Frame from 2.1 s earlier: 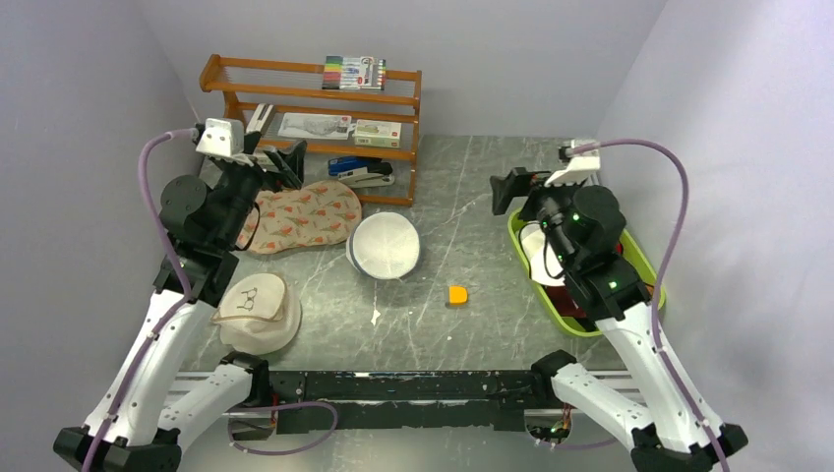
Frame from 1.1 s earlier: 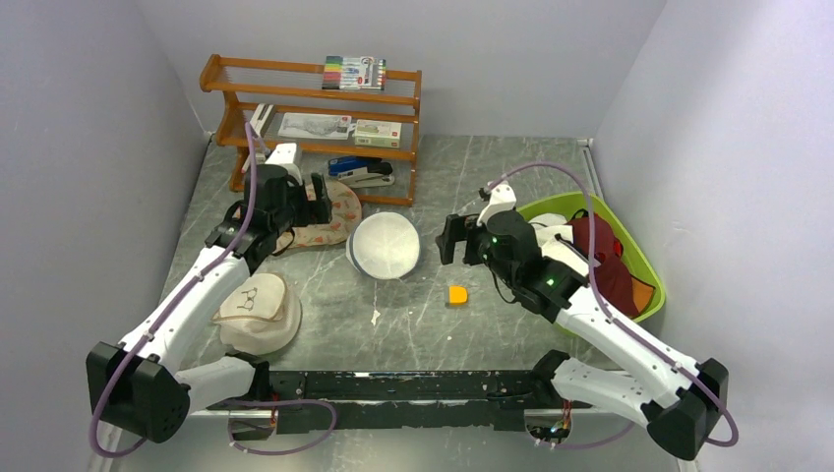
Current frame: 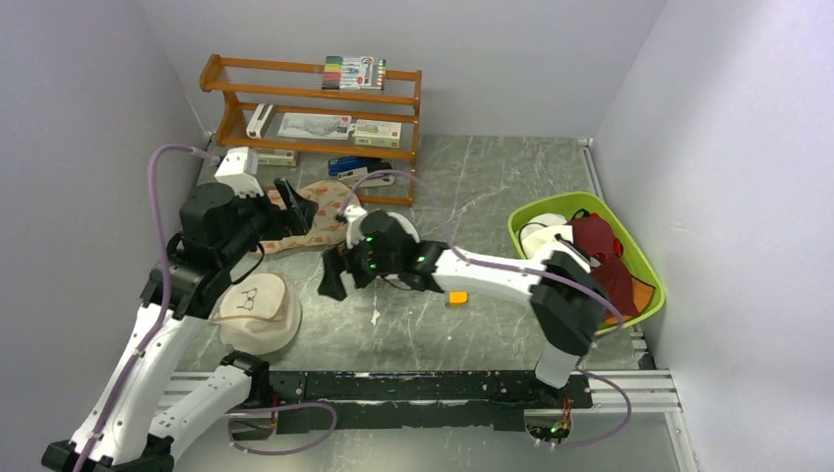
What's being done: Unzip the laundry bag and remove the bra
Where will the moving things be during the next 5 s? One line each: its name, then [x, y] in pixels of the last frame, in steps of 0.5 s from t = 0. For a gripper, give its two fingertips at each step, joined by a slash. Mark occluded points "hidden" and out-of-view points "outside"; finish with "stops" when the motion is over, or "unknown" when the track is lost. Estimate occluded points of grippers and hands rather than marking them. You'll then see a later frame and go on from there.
peach floral laundry bag: [297, 218] [297, 218] [297, 218] [298, 220] [302, 220] [312, 228] [331, 254] [335, 262] [337, 263] [342, 263] [349, 262]
white cylindrical mesh bag: [386, 244] [400, 230] [420, 215] stops
robot's left gripper: [281, 206]/[316, 204] [278, 205]/[314, 203] [319, 224]/[350, 223] [336, 219]/[365, 219] [344, 225]/[356, 227] [356, 240]/[356, 240] [370, 268]/[370, 268] [375, 277]/[375, 277] [373, 277]/[374, 277] [358, 280]/[377, 280] [350, 297]/[372, 293]
robot's right gripper: [319, 291]/[345, 270] [336, 271]/[367, 255] [365, 246]/[395, 233] [384, 279]/[408, 261] [400, 288]/[423, 267] [398, 291]/[422, 275] [371, 305]/[389, 291] [360, 305]/[379, 291] [364, 297]/[369, 293] [370, 299]/[373, 298] [384, 296]/[386, 295]

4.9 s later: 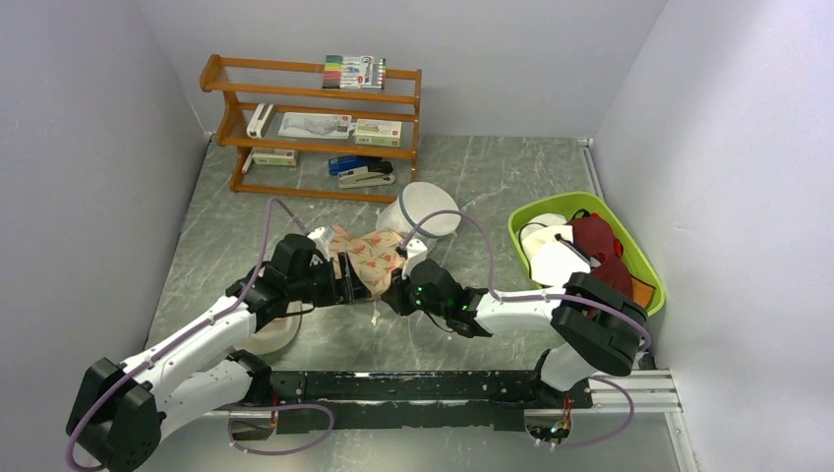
robot's left gripper: [348, 297]/[370, 293] [369, 303]/[382, 302] [373, 300]/[373, 300] [373, 299]/[373, 299] [373, 300]/[373, 300] [373, 299]/[373, 299] [373, 299]/[373, 299] [368, 298]/[375, 298] [363, 287]/[383, 288] [359, 301]/[379, 287] [376, 303]/[382, 298]
robot's right gripper: [382, 296]/[384, 295] [380, 298]/[382, 297] [384, 297]/[386, 296] [394, 298]/[399, 296] [400, 303]/[408, 298] [389, 304]/[401, 293] [388, 297]/[394, 293] [391, 294]/[392, 294] [388, 301]/[388, 301] stops

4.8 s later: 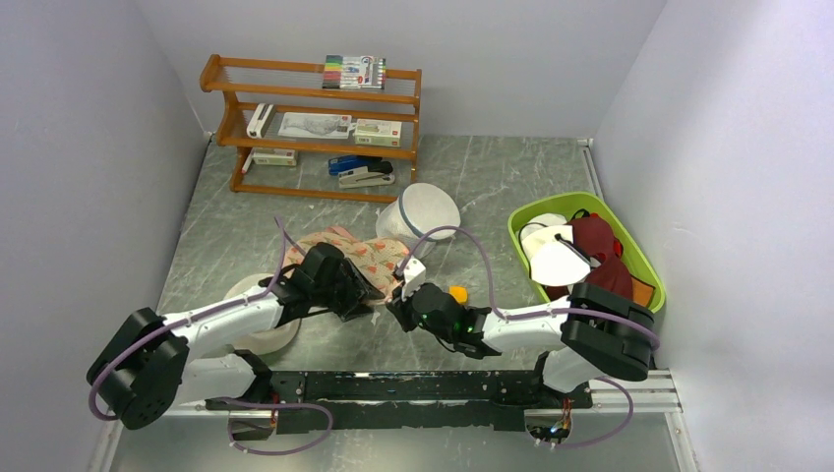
robot's left gripper: [371, 309]/[383, 296] [374, 306]/[374, 306] [361, 316]/[361, 316] [344, 306]/[363, 302] [333, 313]/[354, 306] [338, 321]/[364, 313] [365, 300]/[388, 309] [376, 305]/[391, 312] [373, 313]/[384, 317] [376, 318]/[376, 318] [377, 320]/[377, 320]
robot's right gripper: [387, 304]/[388, 304] [396, 304]/[396, 303] [404, 305]/[405, 304] [395, 323]/[395, 322] [390, 314]/[390, 313] [391, 312]/[392, 312] [389, 316]/[389, 315] [388, 319]/[388, 319] [386, 319]/[386, 318] [394, 310]/[395, 310] [406, 294]/[406, 294]

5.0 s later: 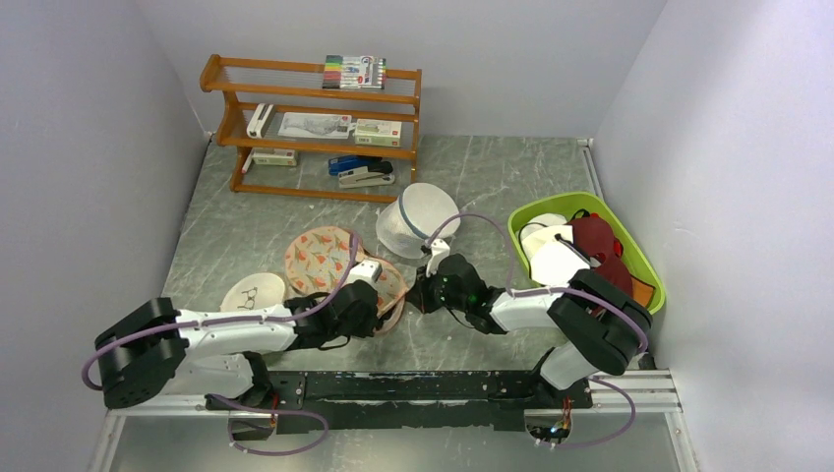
peach floral laundry bag: [344, 278] [364, 278] [361, 278] [360, 280] [359, 279] [357, 282] [357, 280] [354, 283] [354, 289] stops
robot's left gripper: [377, 320]/[377, 320] [358, 316]/[364, 317] [359, 323]/[382, 328] [356, 320]/[382, 328] [369, 318]/[388, 324] [373, 327]/[378, 328] [366, 326]/[366, 326] [344, 323]/[370, 325] [358, 316]/[381, 321] [365, 320]/[372, 322] [363, 322]/[363, 322]
robot's right gripper: [406, 295]/[406, 295] [393, 329]/[394, 329] [385, 327]/[385, 326] [385, 326]/[385, 326] [384, 325]/[384, 324] [387, 326]/[388, 325] [401, 298]/[401, 298] [388, 305]/[388, 305] [379, 314]/[379, 314] [378, 319]/[379, 318] [396, 289]/[397, 289]

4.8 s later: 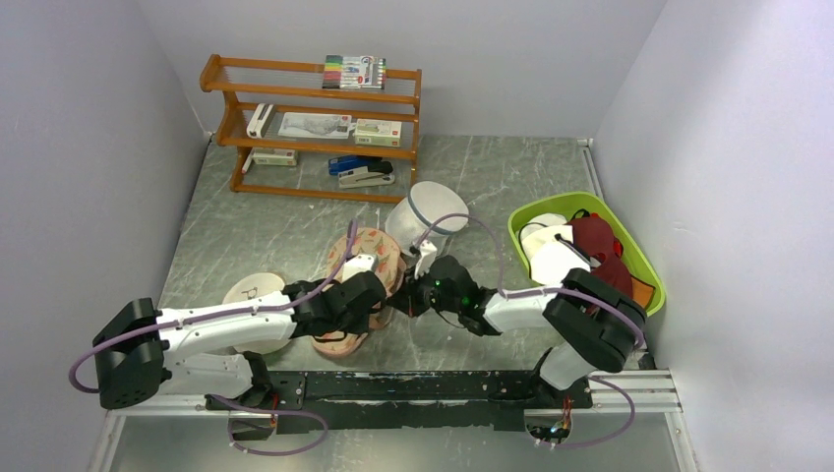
robot's left gripper: [366, 320]/[366, 320] [349, 324]/[349, 324] [333, 312]/[363, 318] [368, 300]/[394, 310] [378, 305]/[391, 312] [380, 308]/[380, 308] [365, 308]/[377, 312] [386, 294]/[409, 304] [402, 305]/[420, 318] [404, 308]/[404, 308] [390, 310]/[395, 313]
robot's right gripper: [388, 301]/[389, 300] [404, 301]/[404, 301] [405, 319]/[406, 319] [404, 314]/[404, 314] [401, 314]/[402, 314] [423, 294]/[424, 293] [429, 304]/[430, 304] [421, 312]/[422, 312] [420, 311]/[421, 311] [425, 309]/[425, 308] [434, 294]/[435, 294]

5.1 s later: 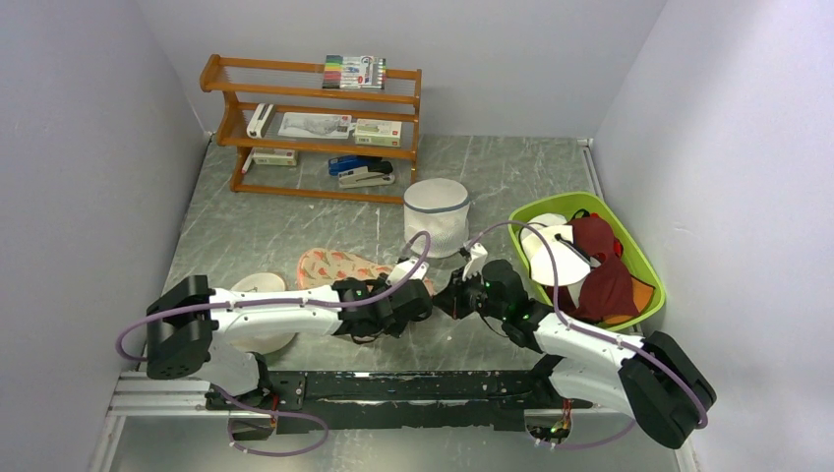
robot's left gripper: [383, 310]/[399, 319] [407, 298]/[428, 312] [413, 309]/[413, 309] [394, 308]/[394, 308] [396, 308]/[396, 308] [398, 302]/[420, 317] [364, 205]/[393, 212] [272, 163]/[302, 157] stops
robot's right gripper: [432, 299]/[433, 298] [426, 304]/[427, 304] [426, 305]/[426, 305] [425, 296]/[425, 296] [411, 280]/[411, 279] [428, 277]/[443, 274] [430, 279]/[456, 270] [369, 308]/[396, 280] [347, 334]/[364, 299] [356, 333]/[367, 307] [365, 316]/[368, 311]

